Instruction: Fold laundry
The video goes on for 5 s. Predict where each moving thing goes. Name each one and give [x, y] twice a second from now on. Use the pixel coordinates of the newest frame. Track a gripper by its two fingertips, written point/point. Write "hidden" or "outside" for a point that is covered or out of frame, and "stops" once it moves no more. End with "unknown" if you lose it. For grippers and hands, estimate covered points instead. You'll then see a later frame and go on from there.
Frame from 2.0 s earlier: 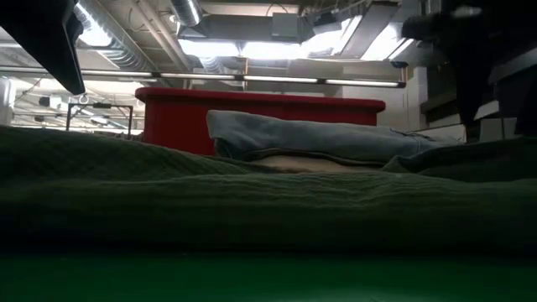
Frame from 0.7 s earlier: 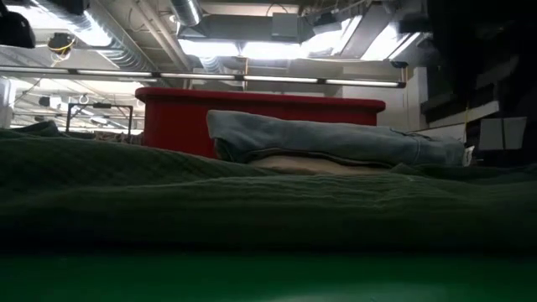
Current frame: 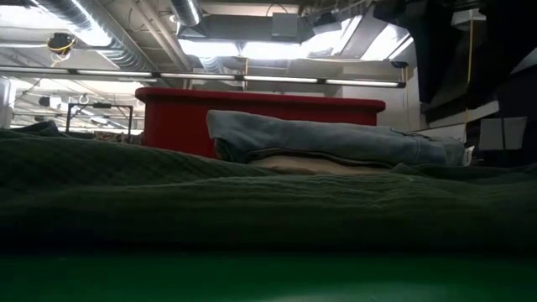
dark green cloth: [268, 201] [268, 201] [268, 201] [268, 201] [268, 201] [266, 197] [262, 190] [259, 181] [266, 174] [314, 172] [323, 169]
left gripper: outside outside outside [2, 141]/[10, 134] [10, 152]/[21, 146] outside outside outside outside outside outside
right gripper: [425, 102]/[472, 107] [423, 102]/[471, 107] [422, 102]/[469, 106] [421, 102]/[468, 105] [418, 102]/[466, 103] [423, 102]/[470, 106] [437, 76]/[484, 74] [455, 43]/[501, 33] [468, 17]/[514, 0] stops

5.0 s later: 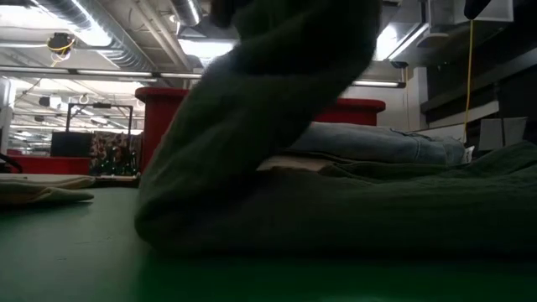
dark green cloth: [323, 169] [368, 161] [378, 160] [384, 158] [378, 173] [374, 183] stops
left gripper: outside [394, 18]/[382, 23] [424, 36]/[410, 41] [456, 30]/[438, 37] outside outside [334, 22]/[306, 32] [319, 7]/[289, 8] [314, 79]/[292, 75] [302, 125]/[304, 91] [292, 154]/[289, 138]
right gripper: [469, 18]/[514, 0] outside outside outside [487, 20]/[530, 7] [494, 39]/[533, 28] [478, 75]/[525, 75] [470, 107]/[507, 102] [468, 119]/[497, 116] stops

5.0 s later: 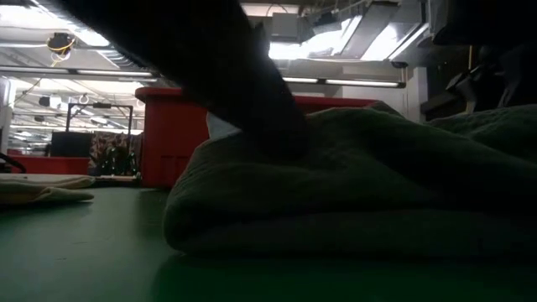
dark green cloth: [374, 185] [374, 186] [374, 188] [376, 189] [377, 189] [387, 186] stops
left gripper: [292, 154]/[289, 138] [286, 183]/[283, 162] [280, 211]/[278, 186] [289, 198]/[285, 181] [312, 133]/[318, 92] [341, 94]/[356, 61] [349, 97]/[365, 72] [350, 108]/[368, 89] [343, 115]/[361, 102] [334, 120]/[351, 111] [304, 145]/[324, 139]
right gripper: [468, 122]/[500, 116] [477, 122]/[499, 117] [487, 121]/[499, 119] [502, 114]/[513, 112] [505, 112]/[516, 111] [508, 118]/[526, 115] [506, 120]/[530, 117] [502, 122]/[532, 119] [467, 127]/[502, 123] [465, 138]/[504, 134] [481, 152]/[516, 147]

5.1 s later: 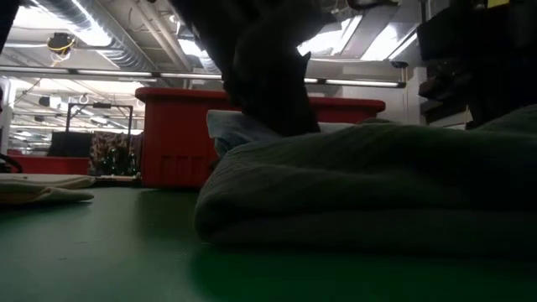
left gripper: [297, 151]/[317, 146] [273, 181]/[289, 174] [273, 181]/[289, 174] [275, 180]/[292, 173] [310, 145]/[324, 139] [300, 120]/[315, 106] [300, 90]/[314, 60] [298, 94]/[313, 61] [289, 189]/[292, 164] [284, 245]/[278, 227] [281, 246]/[277, 227]
right gripper: [485, 154]/[519, 149] [502, 168]/[529, 163] [502, 168]/[529, 163] [502, 164]/[530, 159] [508, 141]/[535, 134] outside outside outside outside outside outside

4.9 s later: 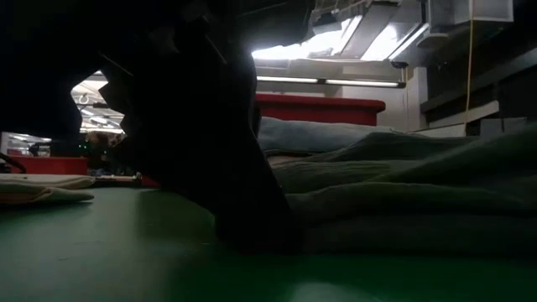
dark green cloth: [394, 195] [386, 196] [386, 195] [386, 195] [388, 195] [392, 196] [394, 196] [395, 196] [395, 197] [380, 205] [350, 212]
left gripper: [287, 247]/[280, 228] [257, 242]/[262, 220] [292, 136]/[302, 106] [357, 105]/[378, 84] [362, 122]/[387, 109] [327, 173]/[353, 165] [336, 156]/[361, 142] [354, 122]/[379, 98] [365, 133]/[383, 105] [333, 243]/[334, 216] [283, 173]/[289, 153]
right gripper: outside outside outside [463, 101]/[485, 102] [477, 122]/[500, 122] [500, 157]/[525, 155] [504, 134]/[530, 135] [502, 97]/[530, 102] [500, 67]/[530, 75] outside outside

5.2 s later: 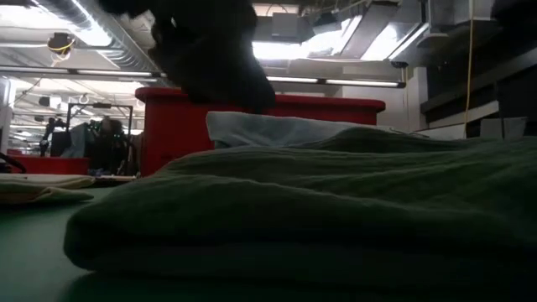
left gripper: [260, 111]/[270, 97] [211, 90]/[227, 70] [163, 69]/[185, 44] [65, 94]/[102, 134] [5, 180]/[55, 205] [66, 181]/[100, 190] [120, 186]/[143, 173] [147, 201]/[180, 148] [166, 210]/[220, 164] [179, 209]/[221, 183] [189, 206]/[210, 190]

